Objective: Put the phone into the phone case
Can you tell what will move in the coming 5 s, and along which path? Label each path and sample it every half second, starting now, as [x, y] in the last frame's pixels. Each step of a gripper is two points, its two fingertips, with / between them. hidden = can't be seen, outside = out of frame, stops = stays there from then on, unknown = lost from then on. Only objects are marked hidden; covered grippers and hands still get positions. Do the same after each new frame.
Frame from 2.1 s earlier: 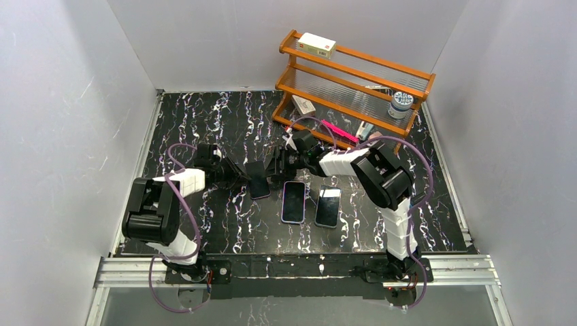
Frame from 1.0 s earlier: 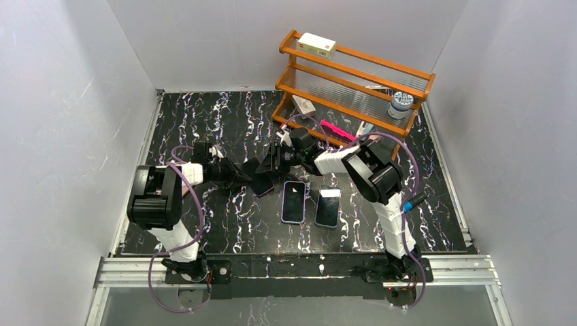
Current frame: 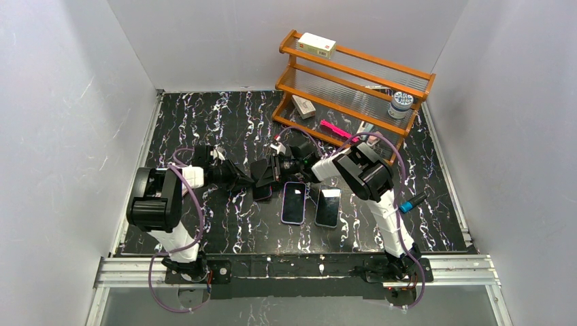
black phone: [261, 179] [264, 175] [268, 171] [269, 171] [271, 172] [284, 170] [309, 163] [325, 164] [329, 167] [328, 169] [324, 170]
pink phone case: [179, 191] [179, 191] [179, 191] [179, 190] [178, 189] [195, 189] [228, 191] [248, 200] [252, 204] stops
robot's left gripper: [250, 184]/[252, 181] [223, 180]/[236, 167] [173, 178]/[182, 164] [178, 176]/[185, 167] [185, 175]/[186, 173] [208, 176]/[209, 175] [248, 181]/[249, 180] [265, 208]/[268, 209] [241, 184]/[251, 182] [229, 202]/[239, 196] [233, 204]/[240, 199]
robot's right gripper: [256, 185]/[257, 186] [261, 182]/[261, 182] [263, 177]/[263, 178] [265, 178]/[266, 179] [266, 179]/[267, 179] [271, 179]/[271, 179] [301, 171]/[301, 171] [322, 168]/[323, 168] [323, 172]/[323, 172] [321, 175]/[322, 176] [317, 176]/[317, 176]

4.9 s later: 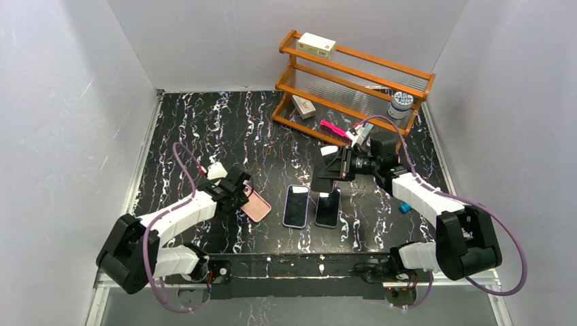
black phone: [325, 169] [320, 171] [308, 176] [284, 186] [266, 195] [262, 201] [262, 204] stops
pink phone case: [252, 203] [252, 203] [256, 204] [260, 206] stops
robot's left gripper: [231, 205]/[240, 199] [235, 206]/[241, 202] [239, 204]/[241, 203] [244, 205]/[251, 203] [233, 197]/[248, 190] [235, 199]/[247, 192] [241, 207]/[250, 201] [244, 206]/[251, 200] [249, 204]/[255, 199] stops
robot's right gripper: [318, 175]/[319, 175] [314, 176]/[315, 177] [307, 181]/[308, 181] [277, 194]/[278, 194] [261, 203]/[262, 203] [260, 212]/[261, 212] [257, 212]/[263, 213] [263, 207]/[269, 208] [264, 208]/[264, 208] stops

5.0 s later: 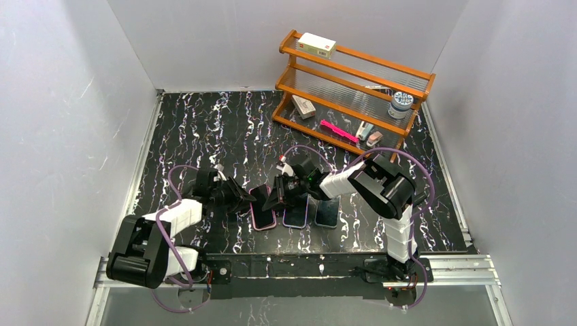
robot's right gripper: [263, 210]/[264, 210] [263, 210]/[264, 211] [264, 209]/[267, 210] [272, 208]/[277, 210] [274, 210]/[274, 210] [270, 212]/[270, 212] [267, 209]/[277, 210] [263, 203]/[278, 205] [256, 201]/[271, 205] [255, 201]/[265, 206] [262, 204]/[263, 205]

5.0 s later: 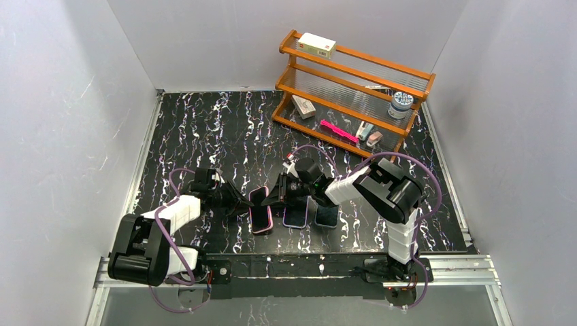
black phone: [261, 210] [261, 210] [263, 206] [264, 195] [265, 184] [265, 177] [264, 178] [264, 180] [269, 185] [274, 190] [276, 191]
pink phone case: [261, 210] [261, 210] [263, 206] [264, 195] [265, 184] [265, 177] [264, 178] [264, 180] [269, 185] [274, 190] [276, 191]
robot's left gripper: [249, 209]/[253, 205] [249, 211]/[253, 206] [247, 197]/[257, 187] [258, 185]/[263, 177] [262, 180]/[263, 179] [263, 175]/[263, 173] [262, 175]/[263, 174] [261, 178]/[262, 177] [268, 182]/[268, 181] [274, 190]/[274, 189] [274, 188]/[275, 187]
robot's right gripper: [262, 204]/[264, 205] [263, 206]/[263, 206] [271, 194]/[271, 194] [271, 182]/[271, 182] [267, 178]/[268, 180] [272, 189]/[275, 196] [272, 195]/[272, 195] [273, 190]/[276, 196] [279, 176]/[283, 181] [281, 173]/[281, 173] [281, 172]/[284, 174]

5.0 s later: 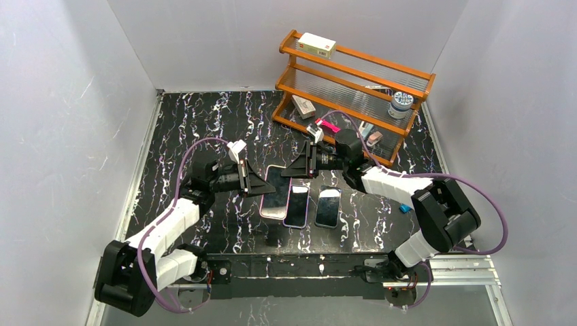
black phone: [276, 192] [275, 183] [276, 183] [276, 180] [276, 179] [271, 184] [264, 193] [265, 198] stops
pink phone case: [276, 192] [275, 183] [276, 183] [276, 180] [276, 179] [271, 184] [264, 193] [265, 198] stops
robot's left gripper: [274, 189]/[275, 188] [273, 181]/[274, 180] [271, 184]/[274, 178] [269, 191]/[272, 187] [267, 194]/[270, 191] [237, 177]/[259, 171] [224, 177]/[249, 173] [224, 179]/[249, 175] [229, 180]/[253, 175] [231, 174]/[254, 168] [231, 165]/[253, 159]
robot's right gripper: [282, 172]/[284, 174] [278, 183]/[279, 184] [280, 183]/[280, 184] [280, 179]/[280, 180] [280, 181]/[280, 181] [275, 176]/[275, 176] [268, 193]/[268, 193] [266, 197]/[273, 200] [267, 187]/[285, 190] [285, 166]/[306, 167] [309, 166]/[329, 169]

